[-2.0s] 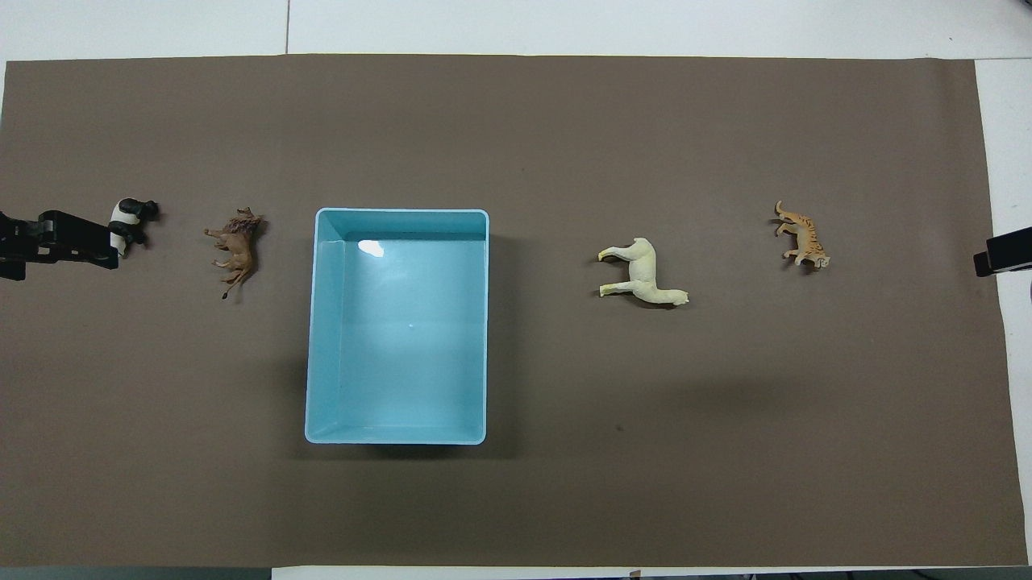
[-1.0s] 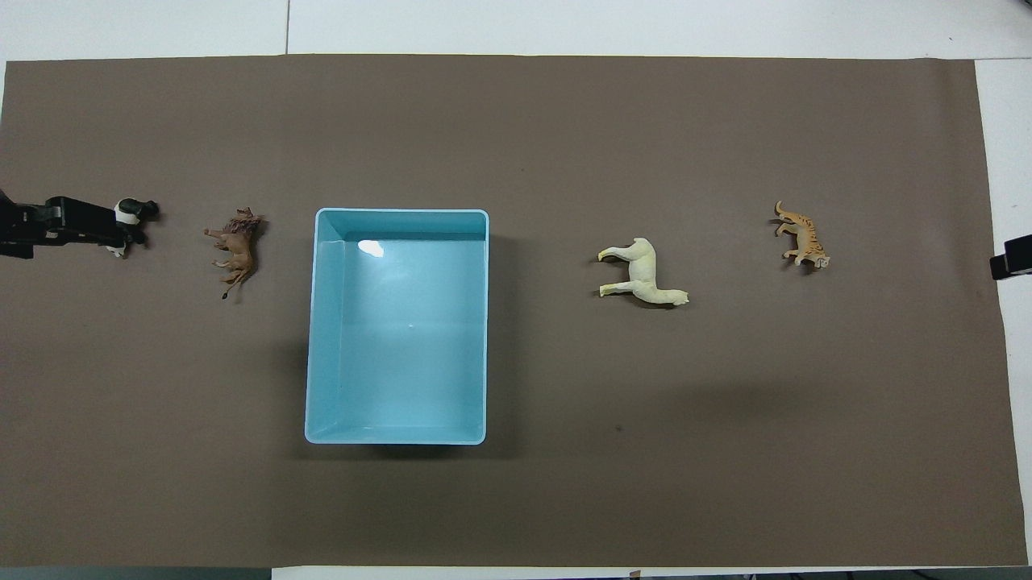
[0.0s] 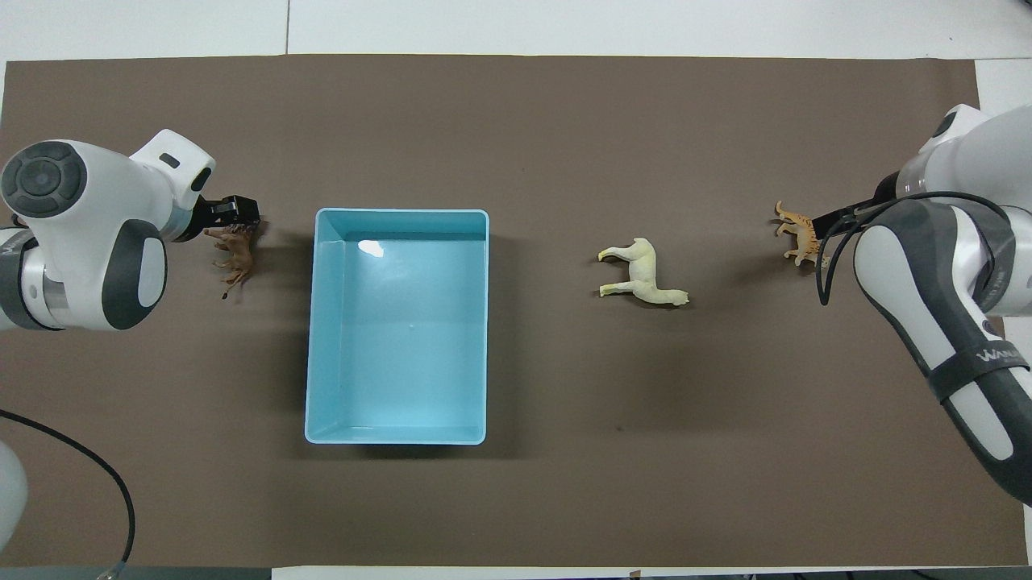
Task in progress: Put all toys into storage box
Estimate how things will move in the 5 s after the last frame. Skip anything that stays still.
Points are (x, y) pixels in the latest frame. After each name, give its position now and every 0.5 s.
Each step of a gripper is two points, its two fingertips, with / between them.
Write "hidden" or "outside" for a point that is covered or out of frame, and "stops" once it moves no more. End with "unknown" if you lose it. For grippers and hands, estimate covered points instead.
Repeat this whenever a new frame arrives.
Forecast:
brown toy lion: (237, 250) (237, 250) (234, 240) (207, 219) (278, 260) (385, 323) (458, 366) (458, 366) hidden (458, 366) (458, 366)
orange toy tiger: (801, 237) (801, 237) (801, 237) (798, 239) (803, 227) (812, 209) (813, 197) hidden hidden (421, 295) (421, 295)
robot's left gripper: (247, 216)/(189, 228) (257, 229)/(200, 240) (248, 235)/(213, 241) (227, 222)/(205, 226) (214, 197)/(186, 203) (392, 277)/(353, 290) (318, 251)/(243, 269) (85, 231)/(8, 228) (113, 236)/(49, 222) (135, 226)/(75, 213) (141, 228)/(93, 220)
robot's right gripper: (868, 218)/(810, 236) (835, 221)/(783, 239) (826, 231)/(777, 248) (805, 240)/(787, 246) (829, 215)/(809, 219) (854, 196)/(827, 199) (784, 203)/(757, 204) (483, 287)/(456, 286) (445, 299)/(404, 296) (573, 246)/(502, 230) (676, 235)/(614, 232)

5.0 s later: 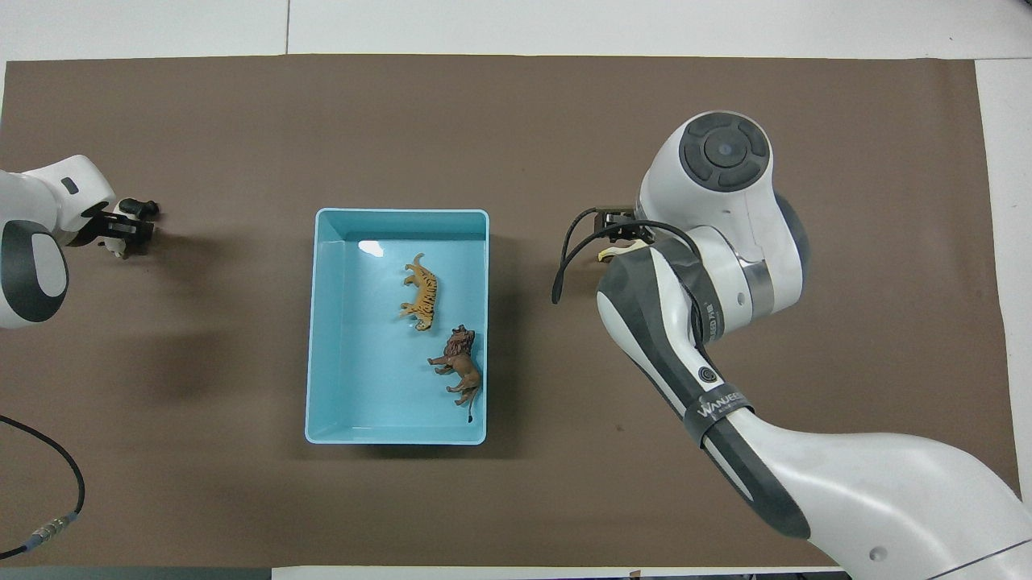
black and white toy panda: (129, 226) (114, 217) (94, 197) (194, 217) (367, 277) (384, 304) (381, 306) hidden (377, 301) stops
cream toy llama: (642, 275) (642, 275) (642, 275) (650, 264) (667, 244) (680, 235) (622, 241) hidden (392, 342) stops
robot's left gripper: (141, 228)/(94, 220) (130, 223)/(102, 221) (83, 184)/(50, 187) (190, 190)/(154, 200) (387, 274)/(354, 285) (379, 266)/(310, 291) (172, 225)/(93, 240) (42, 242)/outside (86, 252)/outside (110, 261)/(20, 268) (106, 260)/(16, 268)
robot's right gripper: (676, 236)/(614, 233) (674, 265)/(617, 266) (671, 269)/(616, 273) (653, 264)/(628, 265) (702, 227)/(671, 229) (699, 227)/(667, 228) (539, 263)/(506, 262) (415, 310)/(384, 310) (464, 295)/(395, 281) (752, 163)/(665, 159) (955, 169)/(870, 171)

